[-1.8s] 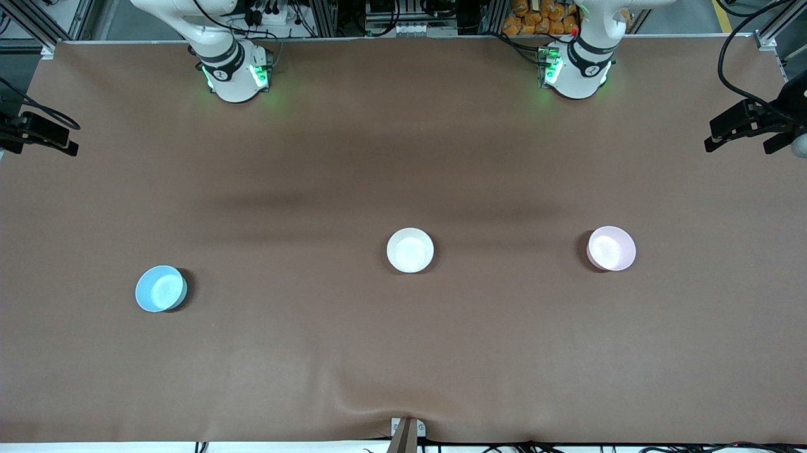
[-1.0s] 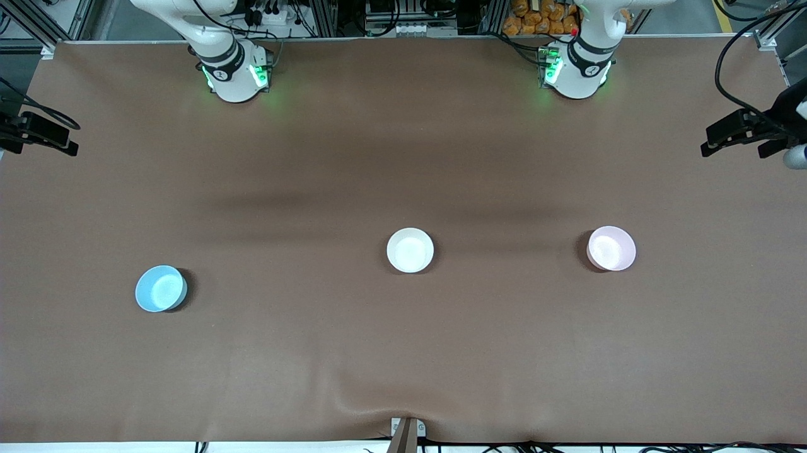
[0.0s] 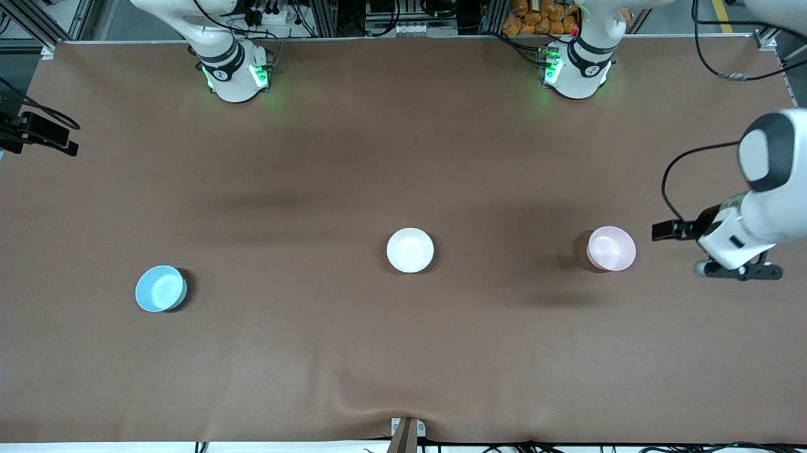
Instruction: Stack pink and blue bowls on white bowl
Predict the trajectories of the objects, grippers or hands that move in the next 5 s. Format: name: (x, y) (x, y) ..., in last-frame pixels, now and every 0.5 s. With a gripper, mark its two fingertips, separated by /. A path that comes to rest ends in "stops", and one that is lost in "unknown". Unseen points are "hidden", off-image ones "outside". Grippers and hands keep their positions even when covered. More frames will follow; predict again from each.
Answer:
pink bowl: (612, 249) (612, 249) (612, 249) (612, 249) (612, 252) (588, 266) (523, 265) (453, 248) (429, 248) (410, 248) (410, 248)
robot's left gripper: (655, 236)/(697, 238) (631, 258)/(668, 260) (626, 250)/(658, 254) (626, 253)/(643, 255) (631, 256)/(634, 256) (613, 268)/(614, 268) (545, 264)/(546, 263) (474, 245)/(475, 245) (435, 247)/(436, 247) stops
robot's right gripper: (23, 149)/(74, 151) (24, 149)/(75, 151) (24, 149)/(74, 151) (24, 149)/(75, 151) (24, 149)/(75, 151) (24, 150)/(75, 151) (25, 150)/(76, 152) (25, 150)/(76, 152) (25, 152)/(76, 154) (38, 180)/(86, 182) (53, 225)/(94, 227)

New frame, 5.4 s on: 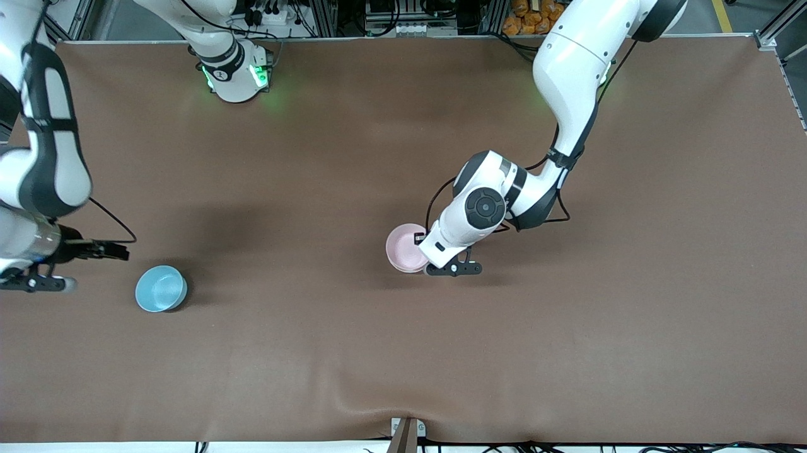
blue bowl: (161, 288) (161, 288) (161, 288) (159, 288) (162, 297) (184, 300) (261, 279) (343, 256) (379, 246) (406, 238) (406, 242)
robot's left gripper: (429, 245)/(431, 245) (419, 251)/(445, 250) (486, 281)/(524, 277) (547, 283)/(588, 284) (637, 246)/(686, 252) (670, 171)/(724, 174) (690, 127)/(748, 129) (715, 149)/(770, 151) (713, 150)/(767, 149) (709, 150)/(763, 150) (706, 151)/(760, 150)
robot's right gripper: (88, 255)/(126, 256) (114, 273)/(149, 273) (125, 278)/(159, 278) (138, 278)/(153, 278) (135, 292)/(136, 292) (165, 302)/(166, 302) (234, 275)/(236, 275) (331, 247)/(333, 247) (366, 237)/(367, 238) (388, 230)/(389, 231) (388, 234)/(389, 234)

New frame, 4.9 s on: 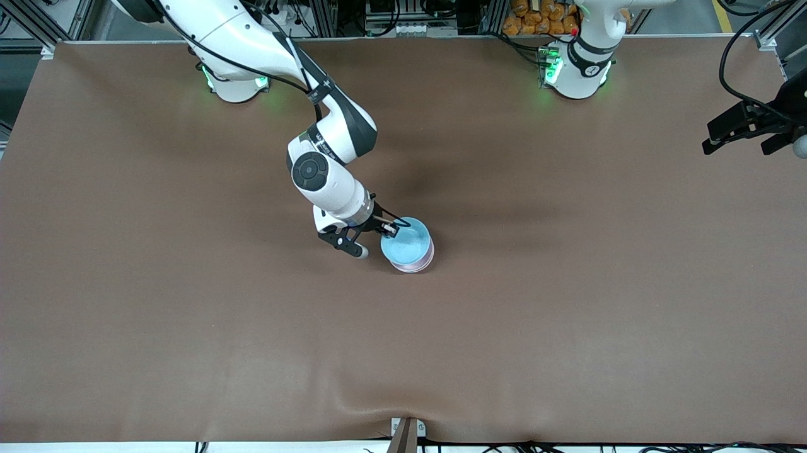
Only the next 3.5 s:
robot's right gripper: (388, 234)/(389, 234) (381, 233)/(395, 239) (316, 241)/(346, 255) (197, 250)/(231, 261) (97, 216)/(139, 217) (53, 175)/(103, 175) (46, 167)/(97, 168) unknown

